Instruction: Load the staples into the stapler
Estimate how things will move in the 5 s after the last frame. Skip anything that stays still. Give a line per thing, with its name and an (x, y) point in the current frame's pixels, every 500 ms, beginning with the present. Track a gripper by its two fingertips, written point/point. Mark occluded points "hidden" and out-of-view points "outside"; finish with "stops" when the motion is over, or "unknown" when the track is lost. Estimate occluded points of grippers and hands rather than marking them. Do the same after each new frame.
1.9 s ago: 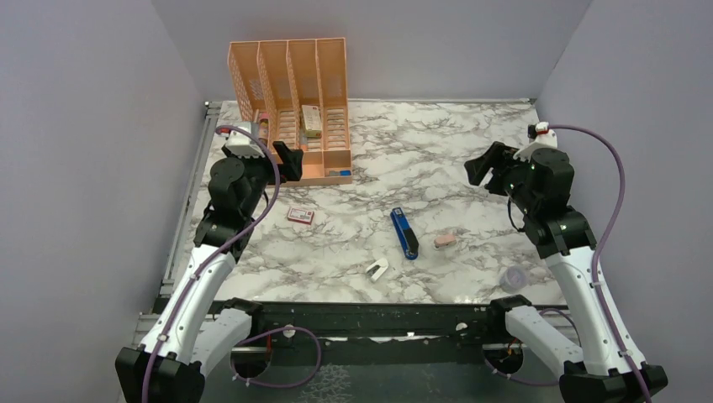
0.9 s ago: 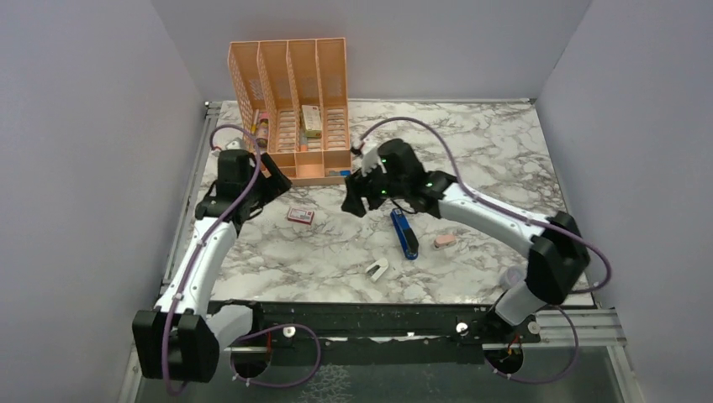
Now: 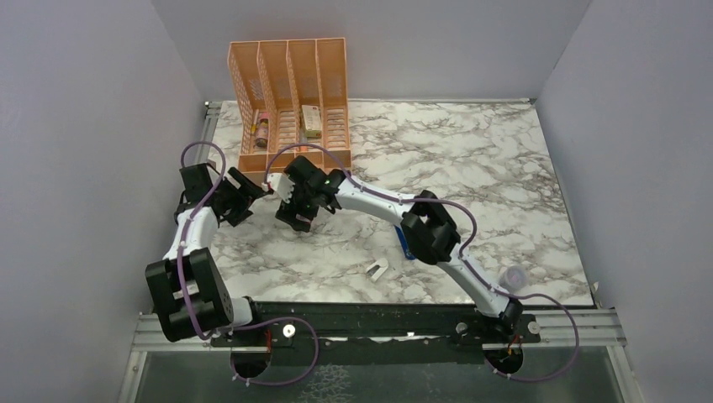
red and white staple box: hidden (304, 220) (333, 230) stops
robot's left gripper: (252, 209)/(267, 191) (258, 215)/(271, 197) (300, 221)/(312, 208) (319, 222)/(325, 214) (324, 223)/(328, 217) (326, 221)/(330, 217) (330, 222)/(333, 218) (328, 228)/(334, 221) (324, 229)/(331, 221) stops
robot's right gripper: (295, 229)/(302, 206) (306, 225)/(309, 215) (334, 237)/(335, 221) (333, 234)/(333, 224) (333, 234)/(334, 224) (333, 233)/(334, 223) (328, 232)/(329, 219) (340, 222)/(351, 203) (344, 215)/(359, 206) (342, 229)/(357, 220) (353, 222)/(358, 220)

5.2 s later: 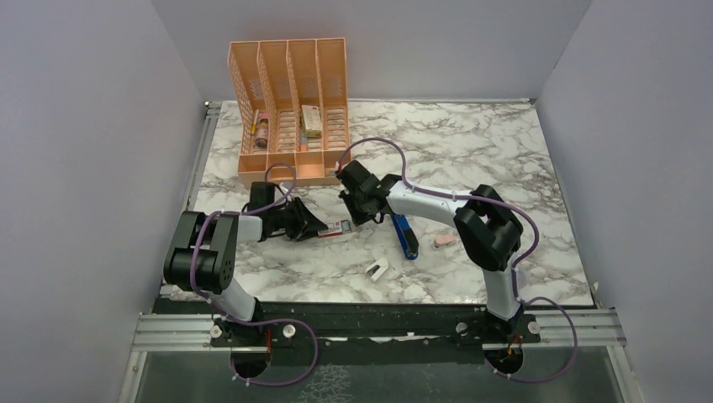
red and white staple box: (331, 228) (331, 228) (329, 227) (326, 225) (325, 224) (323, 223) (318, 222) (311, 222) (311, 222) (311, 222) hidden
small tray of staples: (341, 226) (342, 226) (340, 224) (339, 222) hidden (344, 210) (346, 209) (348, 207) (348, 207) (348, 207) hidden
robot's left gripper: (323, 230)/(327, 226) (320, 228)/(320, 227) (318, 224)/(318, 224) (316, 222)/(316, 222) (316, 221)/(316, 221) (314, 222)/(314, 222) (297, 223)/(300, 219) (286, 210)/(300, 200) (317, 209)/(338, 202) (346, 223)/(364, 218) (373, 240)/(387, 237)
robot's right gripper: (354, 222)/(356, 221) (356, 218)/(356, 218) (360, 205)/(360, 205) (341, 215)/(354, 207) (345, 218)/(346, 218) (354, 209)/(354, 209) (362, 203)/(366, 202) (384, 190)/(402, 186) (410, 244)/(433, 239) (406, 248)/(419, 245) (406, 245)/(413, 245)

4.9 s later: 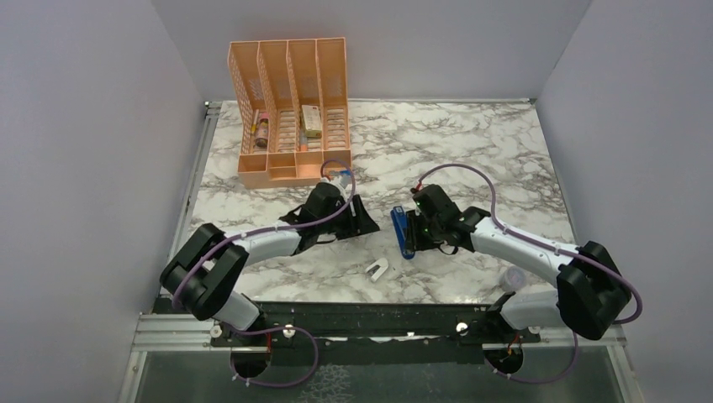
blue and black stapler: (402, 233) (401, 233) (401, 233) (401, 230) (401, 219) (399, 208) (397, 208) (397, 210) (397, 211) (396, 209) (395, 206)
robot's left gripper: (364, 231)/(379, 228) (387, 243)/(398, 242) (399, 242)/(400, 242) (398, 243)/(398, 243) (397, 240)/(398, 240) (397, 240)/(397, 240) (396, 241)/(397, 241) (395, 242)/(397, 241) (394, 242)/(398, 240) (385, 243)/(390, 240) (367, 241)/(380, 234)
robot's right gripper: (406, 246)/(413, 245) (405, 242)/(413, 243) (405, 243)/(412, 244) (411, 226)/(419, 226) (405, 181)/(413, 181) (394, 164)/(404, 163) (385, 165)/(400, 164) (386, 185)/(408, 184) (387, 204)/(409, 203) (384, 222)/(403, 221) (391, 226)/(403, 225)

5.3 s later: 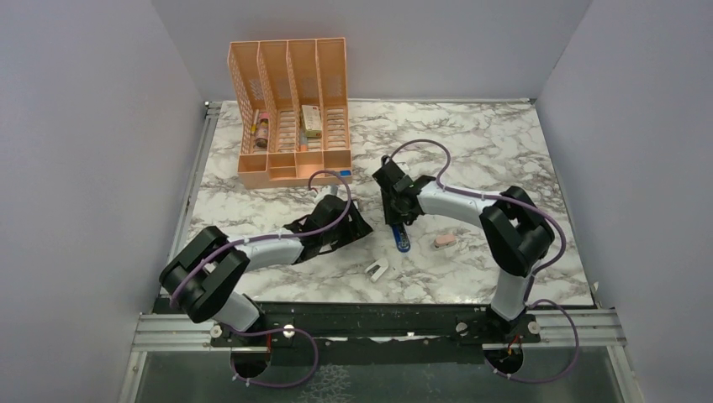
blue and black stapler: (394, 204) (394, 185) (393, 174) stops
pink mini stapler: (444, 240) (444, 240) (444, 240) (444, 240) (444, 240) (444, 240) hidden hidden hidden hidden (431, 234)
robot's left gripper: (353, 237)/(371, 229) (345, 234)/(364, 228) (341, 230)/(361, 224) (337, 211)/(359, 207) (342, 210)/(363, 208) (342, 211)/(363, 209) (341, 214)/(362, 212) (341, 215)/(362, 213) (345, 216)/(366, 214) (364, 221)/(383, 217) (389, 231)/(408, 229)
robot's right gripper: (391, 220)/(402, 219) (388, 194)/(398, 194) (388, 191)/(408, 190) (418, 208)/(441, 209) (433, 236)/(457, 243) (437, 239)/(453, 245) (433, 237)/(440, 238) (430, 235)/(444, 236) (434, 236)/(442, 237) (432, 234)/(439, 235) (428, 235)/(434, 237)

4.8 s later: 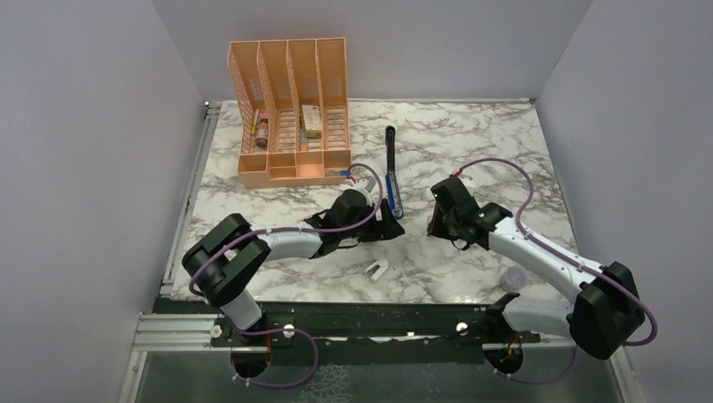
pink mini stapler: (436, 233) (422, 237) (417, 243) (416, 242) (417, 238) (421, 226) (417, 231) stops
robot's left gripper: (383, 231)/(403, 229) (396, 243)/(409, 241) (405, 240)/(410, 240) (408, 241)/(408, 241) (408, 236)/(408, 236) (403, 248)/(403, 248) (403, 241)/(412, 241) (408, 240)/(410, 240) stops
robot's right gripper: (431, 229)/(437, 230) (419, 239)/(424, 241) (414, 240)/(420, 242) (414, 239)/(420, 241) (416, 234)/(422, 235) (418, 223)/(424, 225) (415, 231)/(420, 232) (412, 232)/(417, 233) (411, 231)/(416, 232) (413, 230)/(418, 232) (419, 223)/(424, 224)

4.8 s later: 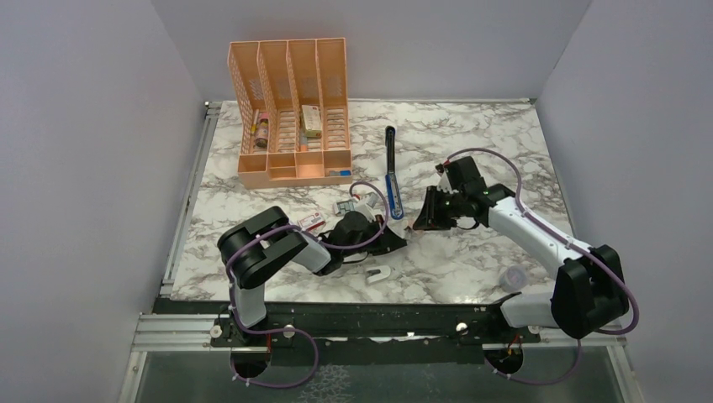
pink mini stapler: (412, 230) (413, 228) (414, 228) (412, 229) (410, 230) (408, 233) (422, 206) (423, 201) stops
robot's left gripper: (404, 241)/(404, 241) (407, 242)/(407, 242) (406, 245)/(406, 245) (405, 245)/(405, 245) (405, 245)/(405, 245) (403, 244)/(408, 243) (384, 234)/(394, 232) (367, 229)/(379, 227) (348, 209)/(361, 207) (333, 205)/(348, 202) (331, 214)/(345, 210)
robot's right gripper: (416, 226)/(421, 227) (420, 220)/(425, 221) (419, 212)/(424, 213) (409, 209)/(417, 211) (402, 227)/(417, 230) (405, 228)/(412, 231) (419, 204)/(427, 205) (417, 204)/(434, 205) (406, 211)/(425, 210) (371, 266)/(394, 261) (377, 273)/(398, 265)

